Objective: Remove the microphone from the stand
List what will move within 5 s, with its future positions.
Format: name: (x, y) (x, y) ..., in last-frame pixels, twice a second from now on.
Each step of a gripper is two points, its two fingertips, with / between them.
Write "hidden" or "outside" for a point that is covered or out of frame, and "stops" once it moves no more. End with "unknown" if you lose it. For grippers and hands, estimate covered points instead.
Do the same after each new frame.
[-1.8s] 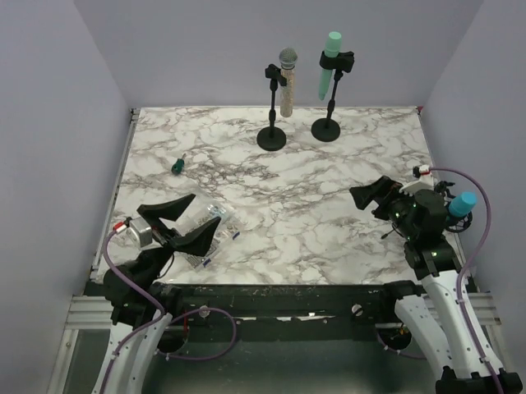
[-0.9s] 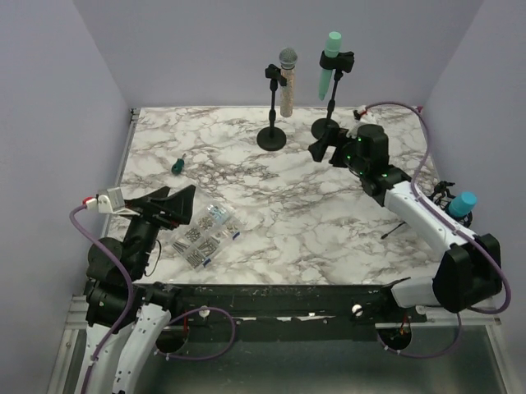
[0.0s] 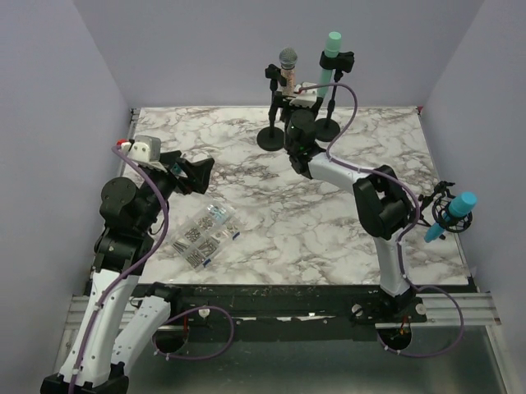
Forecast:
glittery microphone with silver head: (288, 80) (288, 80) (289, 82) (292, 96) (293, 115) (290, 139) (287, 163) (286, 174) (286, 174) (293, 168) (306, 161)
black stand with spring clip: (272, 117) (272, 117) (273, 118) (277, 137) (278, 159) (275, 183) (273, 207) (271, 218) stops
robot's left gripper: (181, 151)/(212, 158) (180, 150)/(211, 159) (183, 150)/(213, 160) (187, 150)/(217, 161) (202, 150)/(227, 165) (241, 164)/(256, 184) (252, 169)/(266, 191) (261, 169)/(272, 188) (267, 176)/(274, 187) stops
robot's right gripper: (276, 94)/(303, 97) (276, 96)/(298, 97) (281, 96)/(293, 97) (284, 108)/(297, 107) (282, 141)/(294, 136) (272, 190)/(280, 180) (274, 196)/(282, 186) (274, 196)/(282, 186) (274, 196)/(282, 187) (276, 195)/(285, 186) (287, 184)/(297, 177)

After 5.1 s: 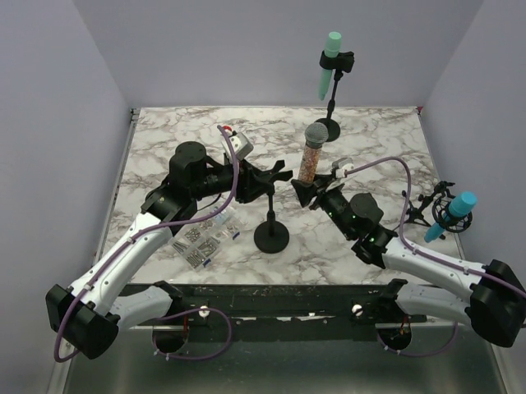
glittery microphone with silver head: (310, 159) (338, 163) (339, 180) (334, 189) (332, 192) (332, 193) (332, 193) (334, 193) (338, 194) stops
robot's left gripper: (269, 177)/(274, 185) (269, 178)/(275, 186) (270, 179)/(275, 188) (270, 180)/(276, 188) (271, 181)/(276, 189) (271, 182)/(277, 190) (265, 179)/(280, 201) (265, 175)/(283, 188) (273, 170)/(286, 178) (280, 188)/(284, 191) (272, 197)/(285, 204)
robot's right gripper: (294, 178)/(306, 173) (325, 181)/(337, 183) (329, 202)/(340, 204) (326, 205)/(337, 206) (321, 204)/(341, 206) (315, 187)/(338, 189) (314, 185)/(338, 187) (316, 186)/(339, 187) (318, 188)/(342, 188) (319, 190)/(342, 190) (320, 193)/(343, 193)

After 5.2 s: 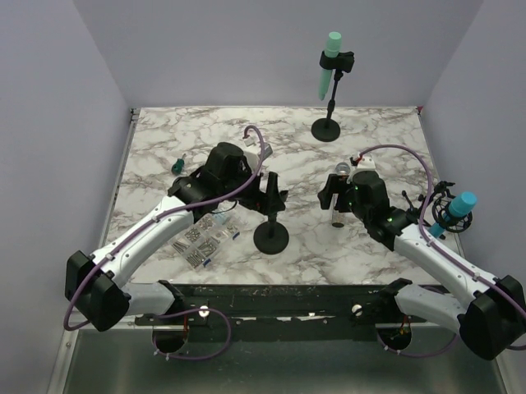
black stand with spring clip: (272, 222) (269, 218) (260, 181) (238, 111) (244, 126) stops
robot's left gripper: (266, 197)/(285, 207) (272, 194)/(280, 198) (266, 149)/(275, 152) (237, 87)/(246, 89) (232, 98)/(251, 101) (213, 81)/(242, 83) (228, 146)/(250, 147) (238, 144)/(259, 149) (240, 147)/(261, 151) stops
robot's right gripper: (320, 193)/(343, 193) (319, 195)/(342, 194) (318, 195)/(340, 194) (317, 194)/(340, 193) (318, 193)/(340, 192) (316, 194)/(338, 192) (313, 188)/(334, 189) (312, 134)/(337, 137) (319, 65)/(345, 70) (326, 36)/(354, 40) (323, 42)/(344, 43)

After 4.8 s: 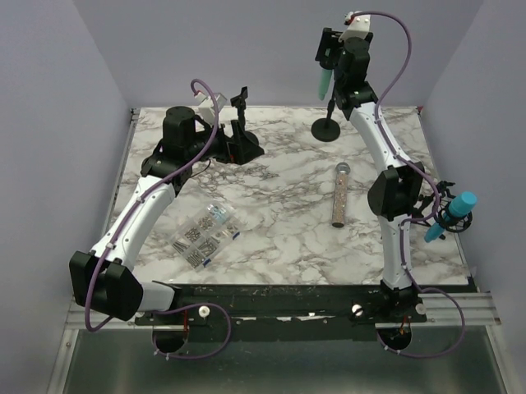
mint green microphone: (330, 64) (328, 64) (315, 74) (285, 110) (273, 141) (268, 144) (265, 146) (265, 146) (265, 146) (265, 146) (259, 148)
black stand with ring holder: (331, 99) (331, 99) (320, 108) (291, 141) (280, 169) (278, 173) (276, 175) (276, 175) (276, 175) (278, 177) (277, 180)
robot's left gripper: (243, 146)/(263, 150) (244, 146)/(263, 151) (243, 147)/(263, 151) (242, 145)/(262, 150) (232, 139)/(254, 147) (230, 139)/(253, 147) (232, 145)/(256, 155) (241, 123)/(274, 130) (256, 120)/(284, 123) (265, 124)/(279, 130) (263, 131)/(273, 141)
robot's right gripper: (321, 41)/(348, 43) (324, 41)/(338, 41) (313, 49)/(327, 48) (273, 92)/(287, 88) (262, 131)/(278, 126) (256, 136)/(280, 131) (281, 154)/(315, 146) (312, 151)/(343, 151) (307, 150)/(332, 147) (293, 164)/(309, 148) (281, 166)/(291, 145)

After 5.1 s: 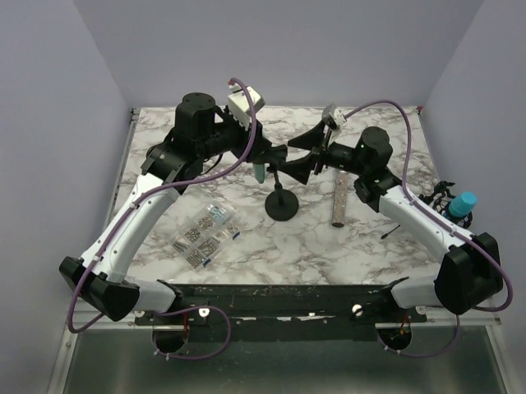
mint green microphone: (258, 149) (255, 153) (247, 149) (226, 132) (202, 130) (188, 146) (192, 145) (197, 144) (200, 146) stops
black stand with ring holder: (277, 181) (275, 186) (273, 190) (274, 190) (276, 174) (278, 139) (278, 124) (279, 115) stops
robot's left gripper: (262, 133)/(271, 142) (259, 133)/(268, 143) (255, 135)/(265, 144) (223, 111)/(235, 120) (160, 110)/(178, 115) (172, 131)/(187, 133) (177, 129)/(193, 130) (182, 129)/(197, 131) (187, 130)/(201, 131) stops
robot's right gripper: (277, 166)/(287, 143) (265, 166)/(271, 150) (267, 161)/(272, 151) (267, 164)/(273, 152) (274, 155)/(283, 144) (273, 110)/(288, 103) (269, 84)/(285, 79) (276, 94)/(292, 88) (274, 90)/(290, 86) (273, 93)/(289, 88) (268, 121)/(291, 114)

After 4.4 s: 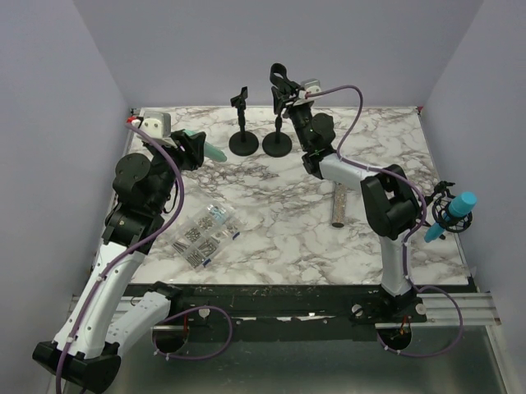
mint green microphone: (202, 146) (204, 146) (205, 147) (206, 147) (207, 147) (208, 148) (208, 148) (209, 148) (210, 148) (212, 148) (227, 149)
robot's left gripper: (188, 130)/(202, 131) (190, 131)/(205, 132) (191, 131)/(205, 132) (191, 131)/(206, 132) (192, 131)/(206, 132) (193, 131)/(207, 132) (193, 131)/(207, 132) (195, 131)/(209, 133) (195, 131)/(209, 133) (196, 131)/(210, 133) (204, 132)/(217, 134)
robot's right gripper: (273, 93)/(289, 88) (268, 98)/(289, 91) (270, 120)/(295, 113) (272, 61)/(302, 56) (267, 75)/(284, 69) (270, 87)/(285, 83) (271, 126)/(287, 121) (272, 110)/(297, 104) (277, 50)/(295, 47) (272, 90)/(282, 88) (269, 75)/(295, 70)

